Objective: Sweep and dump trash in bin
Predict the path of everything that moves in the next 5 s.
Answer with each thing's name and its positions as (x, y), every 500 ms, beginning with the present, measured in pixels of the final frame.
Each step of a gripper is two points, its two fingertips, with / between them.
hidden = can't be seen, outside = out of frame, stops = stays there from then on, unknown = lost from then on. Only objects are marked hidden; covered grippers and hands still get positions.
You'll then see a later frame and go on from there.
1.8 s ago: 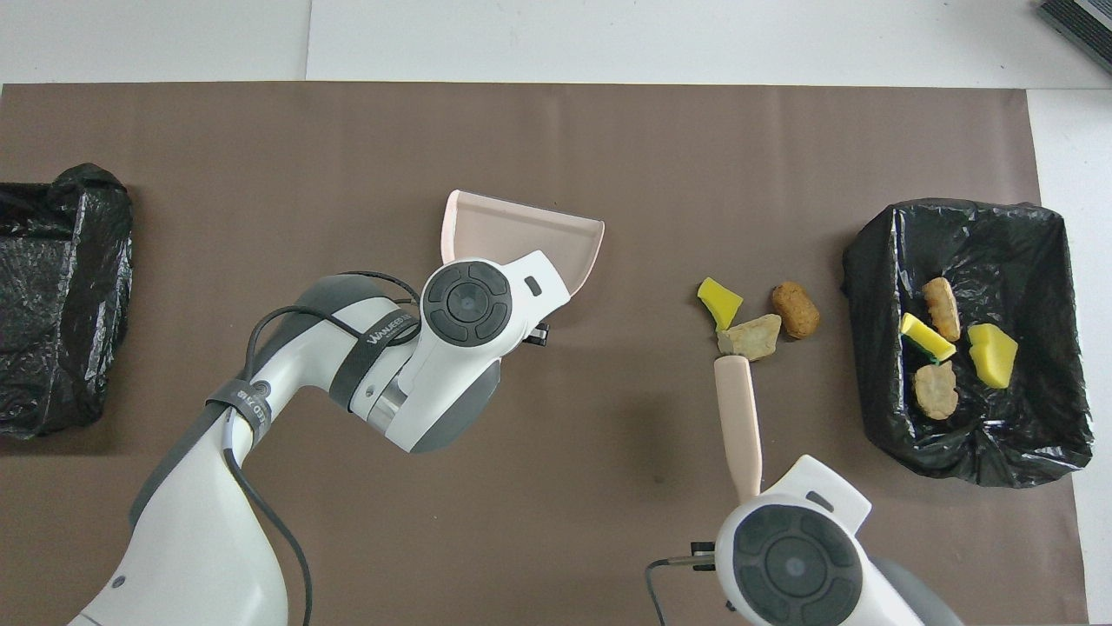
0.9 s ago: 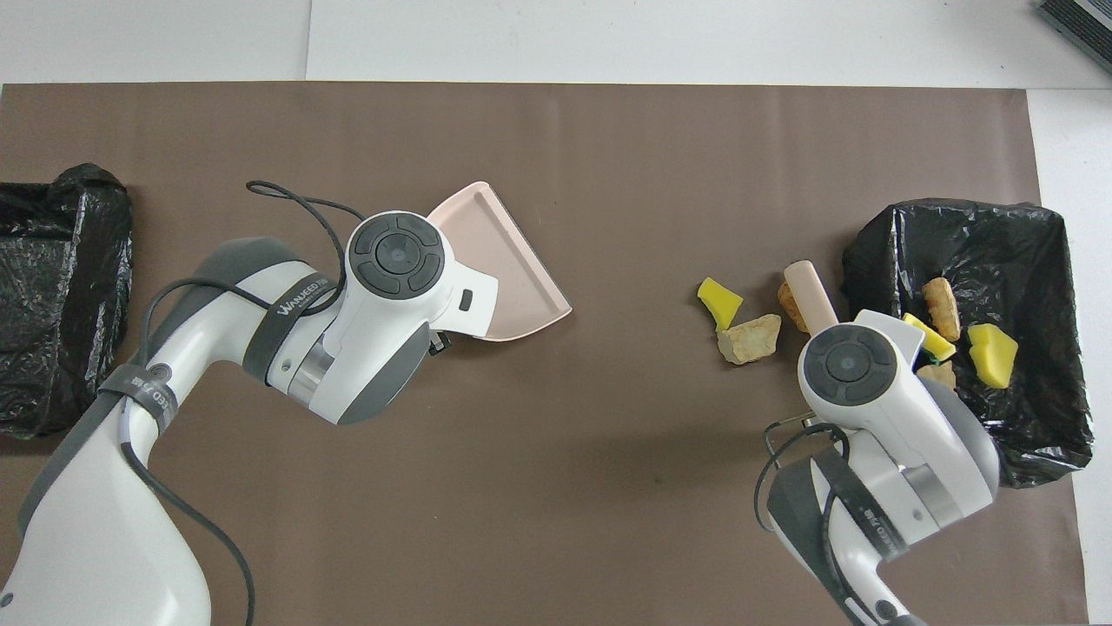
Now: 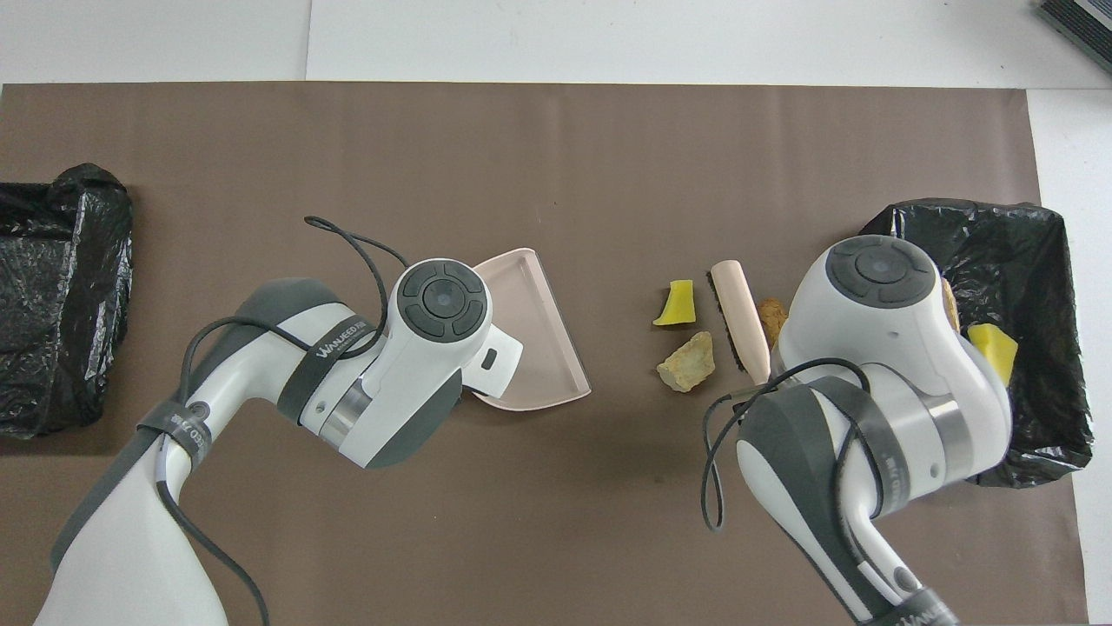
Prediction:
beige dustpan: (506, 341) (500, 355) (507, 372) (506, 374) (506, 374) (504, 372) (501, 369) (497, 367) (494, 364) stops
beige hand brush: (761, 365) (837, 343) (780, 380) (692, 409) (738, 400) (706, 404) (616, 435) (637, 414) (661, 383) (614, 408) (597, 427)
yellow-green sponge piece: (678, 304) (678, 304) (677, 304) (634, 312) (629, 313) (629, 313) (577, 321) (572, 322) (572, 322) (544, 326) (506, 327)
pale bread piece: (686, 362) (686, 362) (685, 362) (616, 376) (608, 377) (608, 377) (542, 399) (520, 397) (508, 392) stops
brown nugget: (771, 325) (771, 325) (737, 353) (648, 364) (638, 365) (638, 365) (573, 386) (548, 391) (534, 392) stops
robot's left gripper: (433, 371)/(426, 350) (429, 385)/(423, 363) (435, 402)/(428, 380) (432, 405)/(425, 383) (431, 405)/(424, 383) (431, 405)/(424, 383) (428, 403)/(421, 381) (427, 402)/(419, 380) (422, 399)/(414, 377) stops
robot's right gripper: (790, 425)/(771, 430) (864, 398)/(844, 402) (801, 430)/(783, 434) (704, 465)/(686, 467) (757, 459)/(737, 462) (740, 452)/(721, 456) (631, 489)/(612, 491) (601, 517)/(582, 517) (695, 434)/(678, 442) (638, 454)/(623, 460) (621, 488)/(603, 493)

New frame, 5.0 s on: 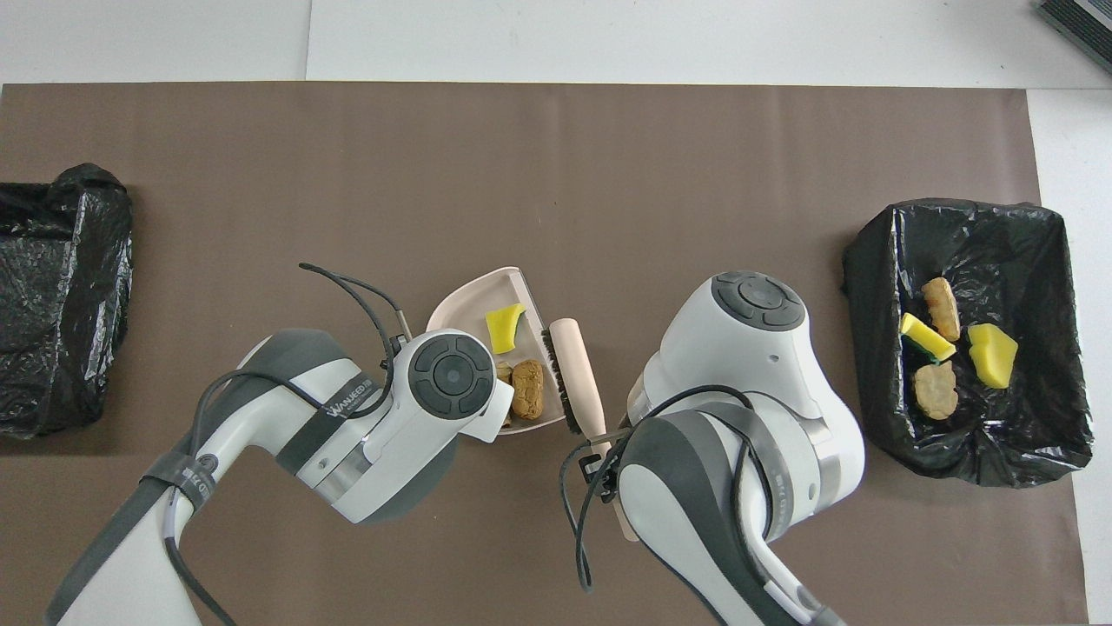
beige dustpan: (486, 360) (466, 351) (319, 296) (112, 270) (7, 263) hidden hidden hidden hidden (150, 253) (332, 254)
beige hand brush: (596, 428) (662, 452) (602, 474) (553, 509) (548, 521) (549, 513) stops
yellow-green sponge piece: (504, 327) (486, 314) (354, 265) (146, 242) (24, 237) hidden hidden (33, 271) (42, 270) hidden hidden
pale bread piece: (500, 389) (477, 384) (330, 338) (120, 320) (5, 315) hidden hidden (12, 327) (12, 327) (12, 327) hidden
brown nugget: (526, 389) (506, 377) (367, 334) (157, 316) (38, 311) hidden (5, 346) (30, 360) stops
robot's left gripper: (416, 398)/(408, 377) (391, 382)/(384, 360) (245, 328)/(239, 304) outside outside outside outside outside outside (35, 273)/(29, 244) (270, 309)/(254, 287)
robot's right gripper: (625, 488)/(607, 493) (684, 518)/(663, 519) (625, 537)/(605, 537) (549, 580)/(530, 581) (563, 581)/(544, 582) (566, 577)/(546, 578) (586, 544)/(520, 547) (663, 407)/(593, 400) (829, 332)/(753, 324) (945, 316)/(853, 309) (1068, 328)/(961, 321)

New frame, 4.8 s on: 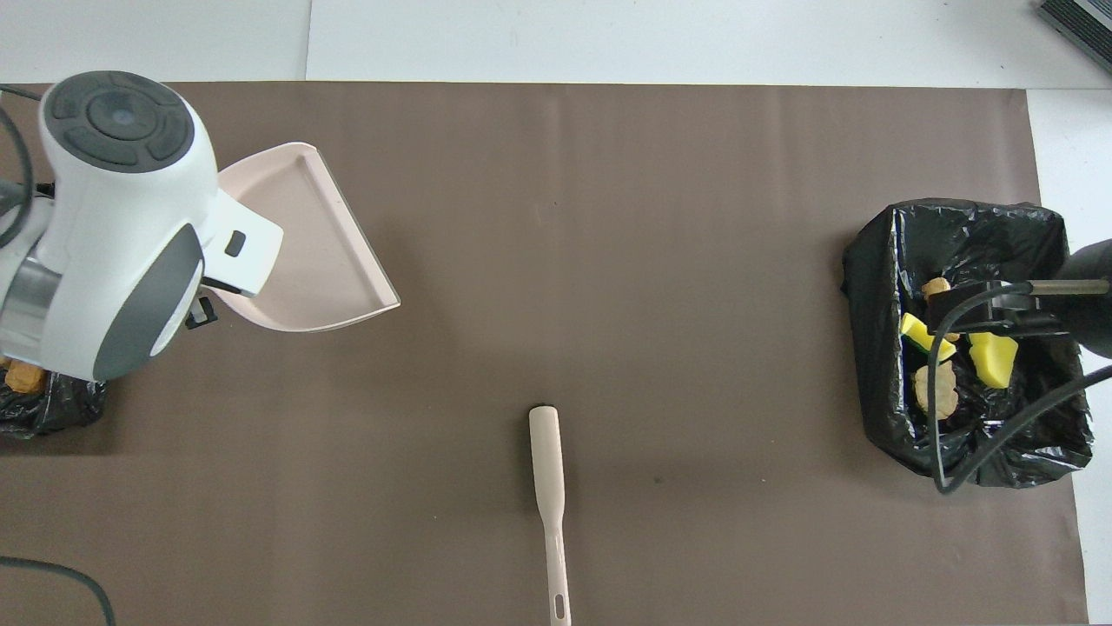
beige dustpan: (283, 254) (419, 254) (495, 251) (526, 252) (541, 256) stops
robot's left gripper: (185, 296)/(173, 271) (380, 312)/(359, 297) (482, 315)/(458, 310) (536, 312)/(513, 310) (546, 310)/(523, 309) (546, 315)/(524, 314) (552, 311)/(518, 309) (464, 298)/(390, 289) (287, 330)/(195, 317) (216, 316)/(112, 309) (80, 291)/outside
robot's right gripper: (1043, 325)/(936, 321) (1073, 326)/(967, 318) (1085, 324)/(980, 318) (1087, 325)/(983, 319) (1080, 300)/(979, 304) (1079, 305)/(978, 310) (1098, 307)/(996, 309) stops

